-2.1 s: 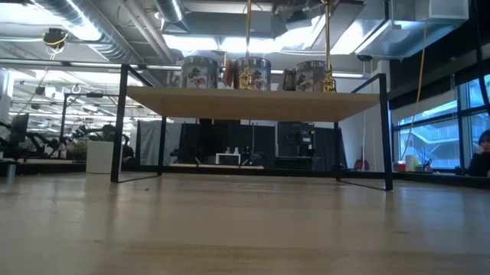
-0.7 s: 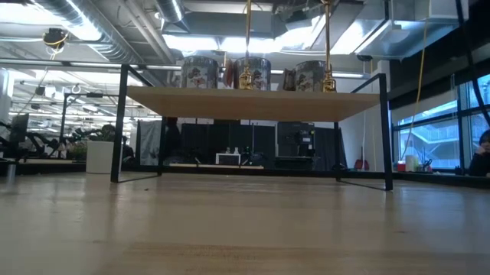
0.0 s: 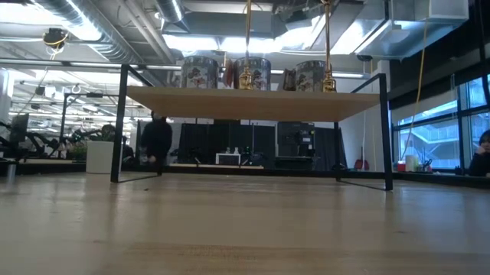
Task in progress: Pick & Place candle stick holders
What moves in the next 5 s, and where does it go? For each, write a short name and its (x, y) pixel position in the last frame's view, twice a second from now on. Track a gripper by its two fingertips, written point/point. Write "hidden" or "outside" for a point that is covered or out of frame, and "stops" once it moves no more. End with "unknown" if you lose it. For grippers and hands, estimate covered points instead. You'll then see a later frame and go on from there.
gold candlestick holder: hidden hidden hidden hidden hidden hidden hidden (183, 7) (186, 25) (188, 33) (187, 41)
robot's left gripper: outside outside outside outside outside outside outside outside outside (195, 6)/(195, 5) (199, 23)/(200, 23)

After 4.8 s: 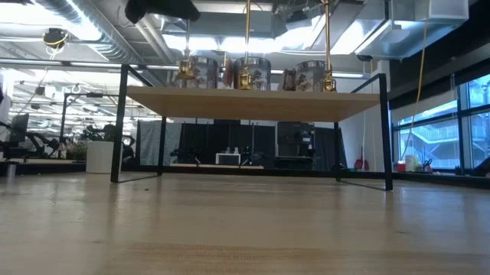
robot's left gripper: (198, 18)/(198, 17) (197, 36)/(198, 35) (199, 34)/(200, 33) (199, 35)/(200, 33) (198, 37)/(200, 34) (195, 35)/(201, 29) (187, 17)/(193, 10) outside outside (184, 18)/(194, 15) (204, 23)/(214, 18)

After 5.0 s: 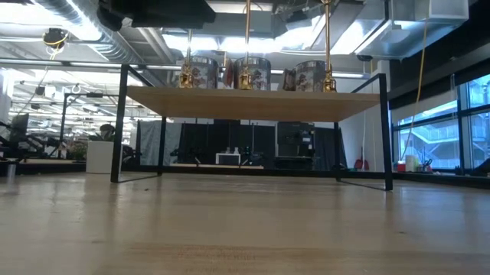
robot's left gripper: (204, 23)/(214, 18) (221, 31)/(233, 24) outside outside outside outside outside (243, 27)/(243, 27) (280, 15)/(280, 15) outside outside

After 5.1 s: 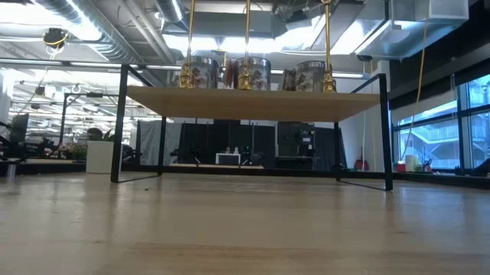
robot's right gripper: outside outside outside outside outside/(403, 17) (405, 31)/(379, 44) (390, 60)/(375, 71) (390, 63)/(376, 77) (379, 89)/(377, 92) (382, 88)/(382, 88) (381, 79)/(381, 80)

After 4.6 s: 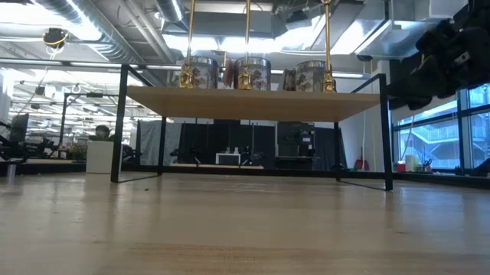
robot's left gripper: outside outside outside outside outside (103, 6)/(103, 6) (106, 72)/(106, 72) (100, 104)/(99, 104) (101, 94)/(101, 94) (77, 53)/(77, 53) (79, 49)/(79, 49)
robot's right gripper: (382, 91)/(382, 91) (379, 80)/(379, 80) stops

